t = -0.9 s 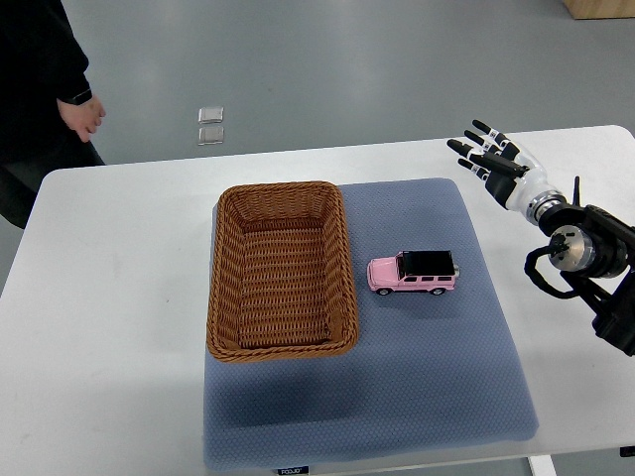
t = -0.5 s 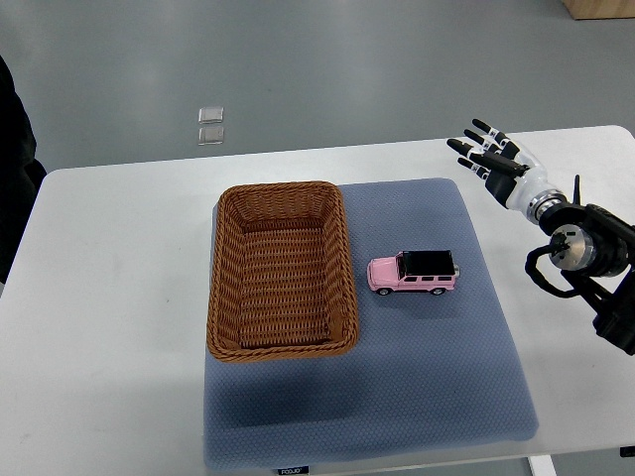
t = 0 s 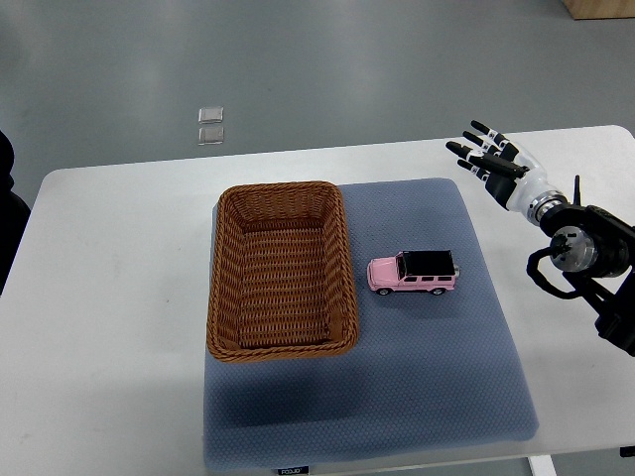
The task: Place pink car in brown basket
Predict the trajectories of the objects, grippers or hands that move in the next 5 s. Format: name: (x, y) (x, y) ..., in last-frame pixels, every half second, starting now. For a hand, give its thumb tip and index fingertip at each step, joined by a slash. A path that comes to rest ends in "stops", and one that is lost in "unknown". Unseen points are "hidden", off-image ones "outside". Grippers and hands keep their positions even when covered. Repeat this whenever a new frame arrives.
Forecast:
pink toy car: (413, 273) (413, 273) (413, 273) (413, 273) (413, 273) (414, 268) (416, 261) (418, 255) (342, 233) (267, 213) (284, 257)
black and white robot hand: (470, 158)/(447, 145) (475, 156)/(450, 142) (446, 166)/(441, 111) (433, 219)/(400, 153) (437, 268)/(390, 209) (440, 276)/(397, 224) (441, 275)/(406, 228) (443, 274)/(416, 232) (370, 251)/(339, 208) (299, 230)/(264, 185) (311, 265)/(268, 213)

